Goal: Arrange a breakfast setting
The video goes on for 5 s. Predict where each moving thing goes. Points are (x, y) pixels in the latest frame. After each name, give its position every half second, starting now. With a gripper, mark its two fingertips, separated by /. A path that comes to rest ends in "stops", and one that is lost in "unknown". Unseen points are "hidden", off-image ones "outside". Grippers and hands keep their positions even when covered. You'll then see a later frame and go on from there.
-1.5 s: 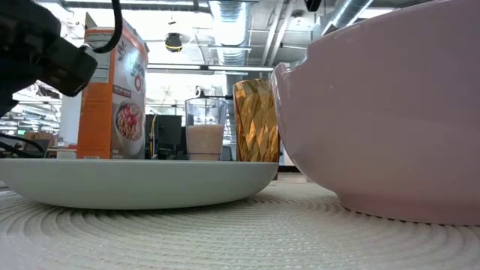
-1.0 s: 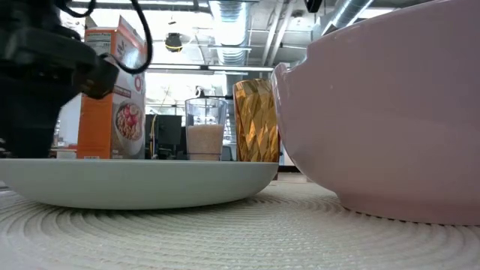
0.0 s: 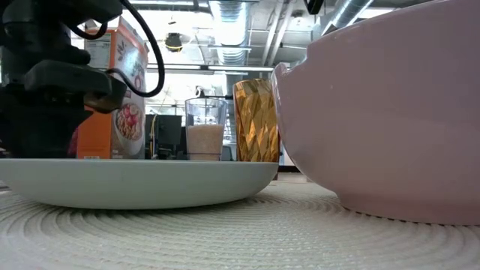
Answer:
robot's left gripper: (48, 186)/(56, 185) (44, 185)/(58, 183) (37, 184)/(53, 183) (30, 163)/(44, 164) outside outside outside outside outside (118, 76)/(123, 68) (168, 58)/(173, 53)

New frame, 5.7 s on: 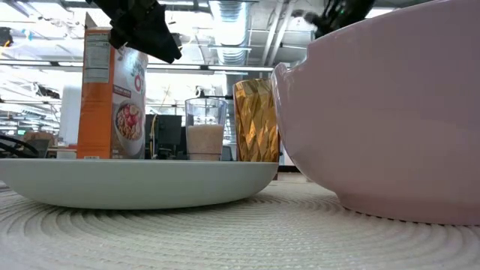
robot's left gripper: (173, 60)/(178, 57) (173, 60)/(178, 58) (173, 61)/(178, 58) (171, 62)/(176, 60) (171, 62)/(176, 60) (171, 62)/(176, 60) (171, 62)/(176, 60) (171, 63)/(176, 61) (167, 72)/(171, 71) stops
robot's right gripper: (307, 68)/(316, 73) (324, 87)/(335, 92) (326, 99)/(338, 103) (327, 107)/(339, 110) (327, 110)/(340, 113) (330, 111)/(342, 113) (326, 116)/(339, 118) (335, 118)/(344, 119) (337, 119)/(347, 120) (333, 126)/(342, 127) (336, 124)/(341, 125)

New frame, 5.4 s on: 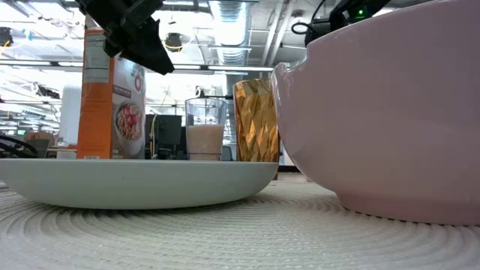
slice of brown bread: hidden hidden hidden hidden (318, 35) (287, 8) (248, 9) (184, 4) (159, 8) (161, 30) (161, 109)
robot's left gripper: (167, 72)/(172, 70) (167, 72)/(172, 70) (167, 72)/(172, 70) (167, 72)/(172, 70) (167, 72)/(171, 70) (165, 62)/(169, 59) (165, 61)/(168, 57) stops
robot's right gripper: (334, 118)/(338, 118) (330, 99)/(334, 99) (334, 92)/(338, 93) (340, 69)/(344, 70) (323, 21)/(325, 25) outside/(306, 4) outside outside outside (204, 17)/(206, 31) (201, 71)/(203, 84)

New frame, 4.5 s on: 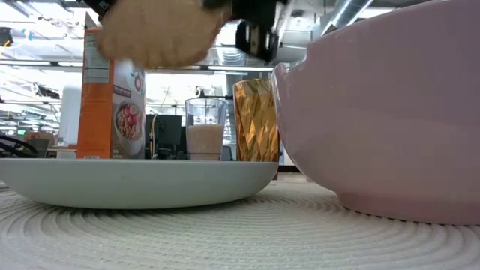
slice of brown bread: (161, 30) (161, 109) (161, 130) (169, 132) (173, 137) hidden hidden hidden hidden hidden hidden
robot's right gripper: (204, 17)/(206, 31) (201, 71)/(203, 84) (204, 102)/(206, 115) (209, 101)/(212, 121) (210, 79)/(214, 115) (244, 7)/(243, 60) outside/(301, 44) outside/(437, 41) outside outside outside

